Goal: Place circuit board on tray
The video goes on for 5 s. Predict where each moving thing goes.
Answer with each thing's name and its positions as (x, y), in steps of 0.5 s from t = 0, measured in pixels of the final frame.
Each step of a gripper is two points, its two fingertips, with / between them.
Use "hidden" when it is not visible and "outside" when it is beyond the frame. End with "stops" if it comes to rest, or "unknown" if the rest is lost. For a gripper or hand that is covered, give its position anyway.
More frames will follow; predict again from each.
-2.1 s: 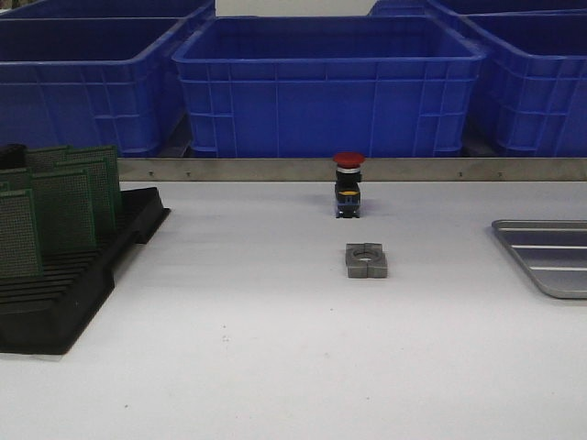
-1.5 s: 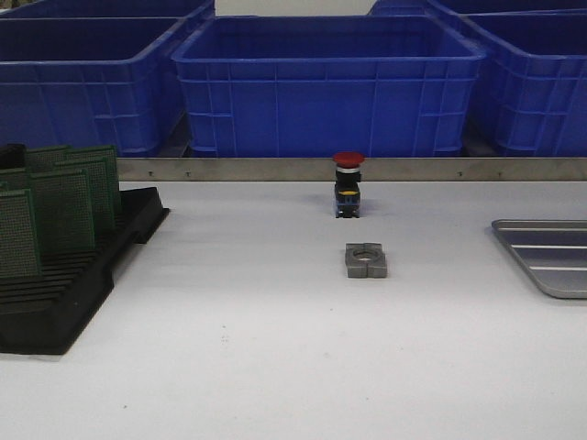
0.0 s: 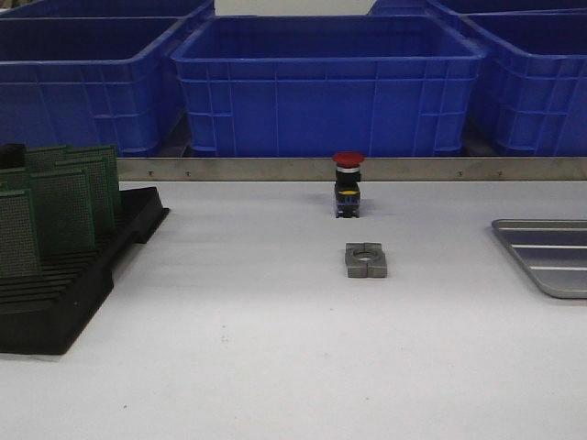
green circuit board: (9, 235) (9, 226) (9, 217) (9, 208) (142, 163) (267, 167) (308, 173) (308, 172) (309, 172) (310, 171) (361, 159)
robot's left gripper: outside outside (4, 246)/outside outside (156, 186)/(156, 186) (301, 234)/(301, 235) (320, 241)/(320, 241) (321, 240)/(320, 241) (321, 240)/(320, 241) (322, 239)/(322, 240) (334, 223)/(330, 246)
robot's right gripper: outside outside outside outside outside outside outside outside (386, 169)/(407, 150) (277, 233)/(295, 220) (280, 218)/(280, 217)

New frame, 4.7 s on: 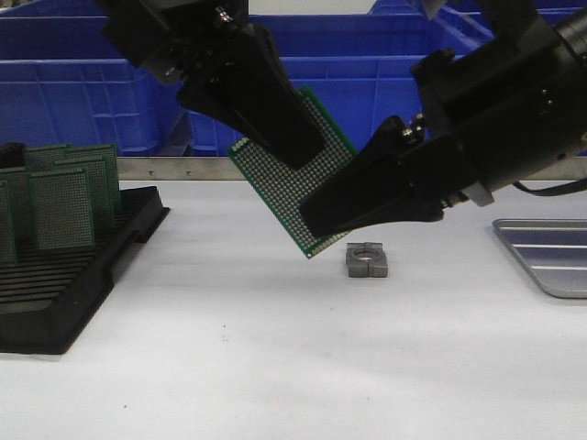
green circuit board: (310, 171) (396, 151) (508, 142) (567, 198) (563, 251) (561, 261) stops
green circuit board: (62, 211) (62, 211) (62, 211) (62, 211) (62, 211) (62, 211) (62, 211) (62, 211) (54, 212) (104, 183) (206, 158)
robot's left gripper: (322, 240)/(322, 241) (335, 174)/(330, 206) (289, 124)/(289, 146) (289, 124)/(289, 146) (263, 122)/(256, 151) (91, 123)/(74, 159) (52, 131)/(35, 165) (69, 191)/(53, 225) (58, 225)/(49, 241) (70, 205)/(69, 206) (230, 174)/(230, 175)
robot's right gripper: (282, 221)/(285, 220) (289, 213)/(290, 213) (490, 173)/(490, 174) (544, 238)/(545, 238) (538, 225)/outside (540, 208)/outside (535, 207)/(585, 219) (533, 207)/(585, 219) (533, 207)/(585, 219) (522, 200)/(571, 213) (488, 110)/(519, 107)

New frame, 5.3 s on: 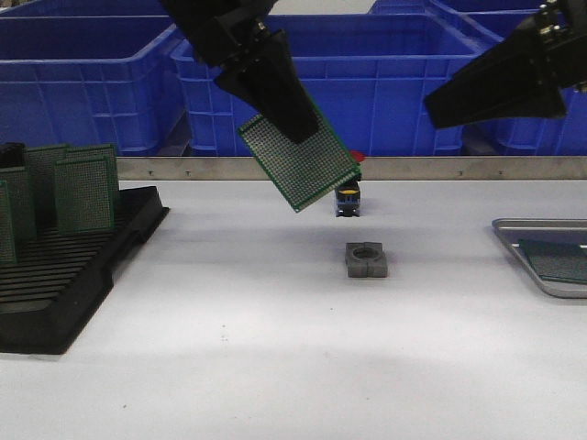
green circuit board: (299, 152) (311, 150) (309, 149) (314, 138) (384, 139) (478, 192) (552, 234) stops
robot's left gripper: (313, 181)/(313, 182) (333, 183)/(333, 184) (332, 183)/(332, 184) (333, 169)/(335, 194) (272, 118)/(279, 140) (270, 117)/(277, 140) (271, 113)/(278, 135) (228, 66)/(230, 68) outside outside outside
robot's right gripper: (418, 117)/(440, 100) (319, 195)/(347, 175) (328, 184)/(331, 183) (324, 179)/(325, 179) (400, 177)/(400, 177) (532, 230)/(533, 231) (524, 230)/(573, 241) (573, 97)/outside outside outside outside

